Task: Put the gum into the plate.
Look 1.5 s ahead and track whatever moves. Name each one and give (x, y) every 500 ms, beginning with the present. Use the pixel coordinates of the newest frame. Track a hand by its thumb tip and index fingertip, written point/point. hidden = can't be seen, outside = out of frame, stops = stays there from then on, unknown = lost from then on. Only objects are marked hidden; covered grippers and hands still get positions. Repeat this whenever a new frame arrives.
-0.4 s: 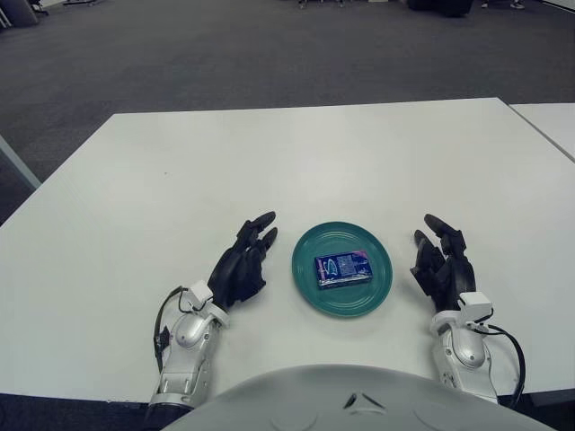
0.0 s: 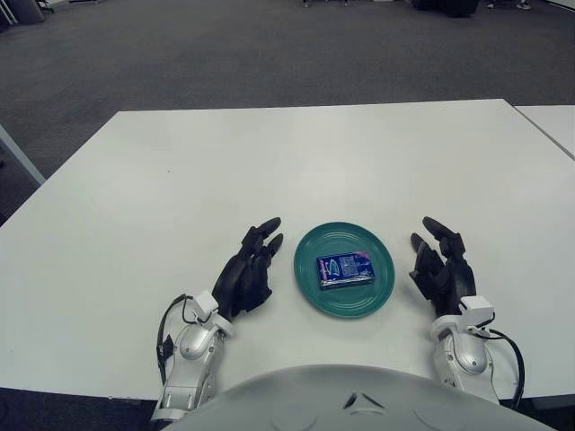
left black robot hand: (261, 258)/(279, 219) (266, 264)/(284, 223) (264, 257)/(267, 217) (263, 256)/(263, 216)

